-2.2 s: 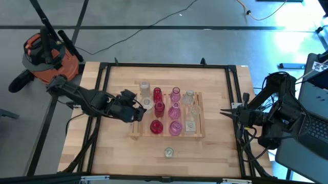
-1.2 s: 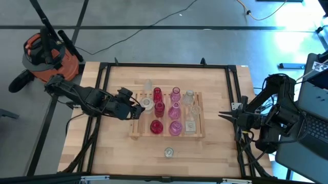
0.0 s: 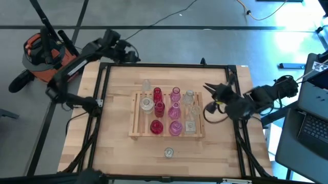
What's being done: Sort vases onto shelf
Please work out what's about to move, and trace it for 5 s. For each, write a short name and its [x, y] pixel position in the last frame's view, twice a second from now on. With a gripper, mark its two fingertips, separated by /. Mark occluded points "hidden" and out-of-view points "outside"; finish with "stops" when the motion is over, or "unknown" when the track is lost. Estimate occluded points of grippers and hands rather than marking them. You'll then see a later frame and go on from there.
tall clear glass vase: [146, 87] [146, 87] [146, 87] [146, 87] [146, 87] [143, 86] [139, 86] [139, 86] [138, 85] [138, 84] [136, 68]
robot's left gripper: [133, 62]/[141, 62] [138, 73]/[146, 72] [140, 81]/[149, 80] [141, 83]/[149, 84] [144, 83]/[149, 83] [145, 78]/[149, 78] [143, 76]/[144, 77] [140, 83]/[145, 85] [139, 89]/[143, 93] [142, 77]/[146, 80] [140, 62]/[142, 68]
robot's right gripper: [205, 85]/[205, 85] [196, 82]/[196, 81] [191, 84]/[191, 84] [190, 85]/[190, 85] [189, 86]/[189, 86] [188, 89]/[188, 88] [186, 93]/[186, 93] [186, 93]/[186, 93] [185, 93]/[185, 93] [185, 93]/[185, 93] [184, 98]/[184, 98]

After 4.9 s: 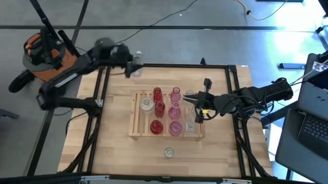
tall clear glass vase: [137, 64] [133, 81] [138, 91] [140, 91] [142, 90] stops
robot's left gripper: [141, 59]/[144, 65] [137, 75]/[137, 82] [143, 86]/[142, 94] [148, 86]/[146, 94] [149, 87]/[148, 95] [150, 86]/[148, 98] [149, 81]/[148, 94] [137, 69]/[132, 82] [129, 114]/[114, 119] [143, 158]/[140, 165] [158, 158]/[158, 168]
robot's right gripper: [184, 97]/[184, 97] [181, 98]/[181, 98] [177, 94]/[177, 94] [177, 93]/[177, 93] [177, 91]/[177, 91] [177, 91]/[177, 91] [177, 92]/[177, 91] [179, 98]/[179, 98] [210, 112]/[210, 112] [224, 139]/[224, 139] [224, 144]/[224, 144]

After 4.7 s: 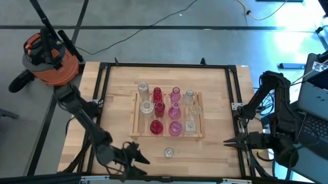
clear glass bottle vase: [169, 153] [169, 153] [169, 153] [171, 152] [172, 152] [172, 152] [173, 152] [172, 152] [167, 151] [159, 150] [153, 149]
robot's left gripper: [150, 164]/[147, 174] [160, 152]/[161, 162] [164, 148]/[165, 157] [171, 148]/[171, 158] [173, 147]/[174, 156] [173, 147]/[174, 155] [174, 149]/[175, 154] [172, 148]/[173, 153] [168, 152]/[169, 157] [151, 141]/[152, 143] [148, 156]/[148, 157]
robot's right gripper: [224, 143]/[224, 143] [225, 144]/[225, 144] [225, 143]/[225, 143] [225, 144]/[225, 144] [225, 144]/[225, 144] [225, 144]/[225, 144] [225, 143]/[225, 143] [225, 143]/[225, 143] [224, 142]/[224, 142] [218, 136]/[218, 136] [215, 135]/[215, 135]

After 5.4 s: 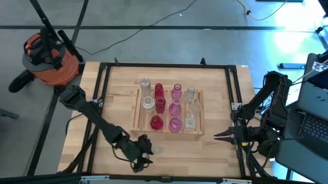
clear glass bottle vase: [153, 149] [150, 149] [149, 148] [146, 144] [146, 140] [143, 139] [138, 140] [135, 140] [134, 140] [133, 137] [127, 122]
robot's left gripper: [153, 156]/[153, 163] [155, 151]/[156, 162] [155, 151]/[157, 162] [154, 139]/[157, 148] [149, 131]/[155, 139] [149, 133]/[155, 141] [143, 132]/[149, 140] [134, 136]/[138, 145] [135, 138]/[137, 146] [142, 144]/[145, 151] [133, 127]/[136, 136]
robot's right gripper: [215, 137]/[215, 137] [215, 140]/[215, 140] [215, 141]/[215, 141] [215, 139]/[215, 139] [216, 141]/[216, 141] [216, 141]/[216, 141] [216, 141]/[216, 141] [215, 141]/[215, 141] [215, 140]/[215, 140] [214, 137]/[214, 137] [207, 147]/[207, 147]

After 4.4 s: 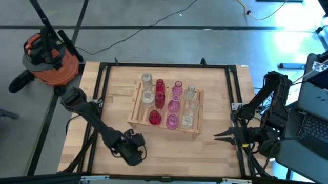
clear glass bottle vase: [135, 140] [128, 125] [122, 109] [121, 98] [123, 98] [130, 104] [137, 109] [140, 110] stops
robot's left gripper: [140, 144]/[143, 152] [138, 133]/[141, 142] [124, 104]/[129, 112] [120, 93]/[126, 100] [123, 96]/[129, 103] [129, 99]/[134, 105] [136, 105]/[142, 111] [141, 105]/[147, 111] [142, 105]/[149, 110] [142, 104]/[152, 112] [142, 104]/[152, 111]
robot's right gripper: [215, 138]/[215, 138] [211, 142]/[211, 142] [189, 148]/[189, 148] [183, 138]/[183, 138] [194, 137]/[194, 137] [202, 131]/[202, 131] [211, 137]/[211, 137] [220, 141]/[220, 141] stops

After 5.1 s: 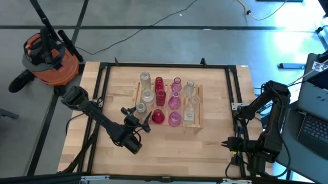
robot's left gripper: [142, 104]/[151, 111] [144, 103]/[154, 111] [144, 101]/[154, 109] [140, 97]/[149, 105] [140, 96]/[150, 104] [130, 77]/[141, 85] [134, 65]/[138, 76] [127, 74]/[127, 79] [129, 86]/[130, 90] [126, 98]/[129, 102] [125, 100]/[128, 105]
robot's right gripper: [222, 144]/[222, 144] [222, 144]/[222, 144] [221, 145]/[221, 145] [221, 145]/[221, 145] [219, 143]/[219, 143] [212, 124]/[212, 124] [221, 98]/[221, 98] [219, 94]/[219, 94] [218, 92]/[218, 92] stops

